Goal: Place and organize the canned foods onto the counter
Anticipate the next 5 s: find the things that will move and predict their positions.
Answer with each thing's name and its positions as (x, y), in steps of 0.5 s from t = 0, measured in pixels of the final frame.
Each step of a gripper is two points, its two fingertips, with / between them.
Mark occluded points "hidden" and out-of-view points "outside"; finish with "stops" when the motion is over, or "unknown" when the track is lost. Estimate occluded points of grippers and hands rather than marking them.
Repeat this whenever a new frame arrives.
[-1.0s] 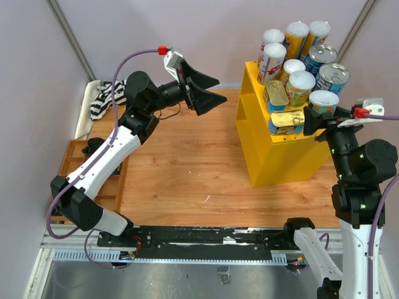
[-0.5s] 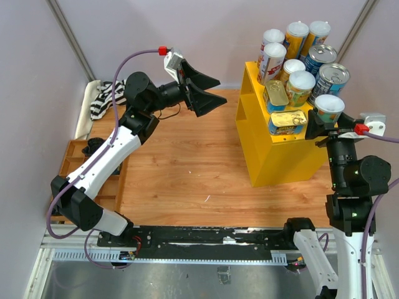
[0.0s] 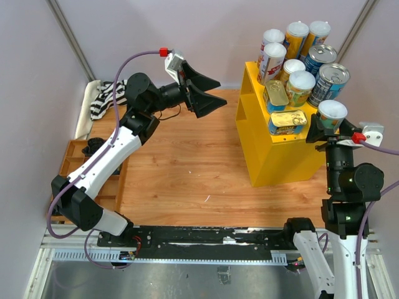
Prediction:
short green can with white lid: (330, 115) (327, 120) (326, 123) (325, 125) (324, 125) (323, 126) (323, 126) (322, 122) (321, 117) stops
robot's left gripper: (219, 84)/(226, 100) (219, 84)/(226, 100) (220, 84)/(226, 100) (221, 85)/(227, 100) (223, 86)/(229, 101) (225, 88)/(231, 103) (237, 104)/(250, 124) (240, 105)/(253, 126) (248, 107)/(261, 127) (253, 105)/(266, 126) (257, 105)/(271, 125)
robot's right gripper: (316, 113)/(339, 114) (313, 118)/(335, 119) (311, 119)/(335, 121) (309, 116)/(339, 119) (309, 111)/(341, 113) (325, 108)/(350, 109) (332, 133)/(334, 133) (325, 134)/(328, 135) (317, 125)/(321, 126) (313, 123)/(318, 124) (300, 128)/(325, 126)

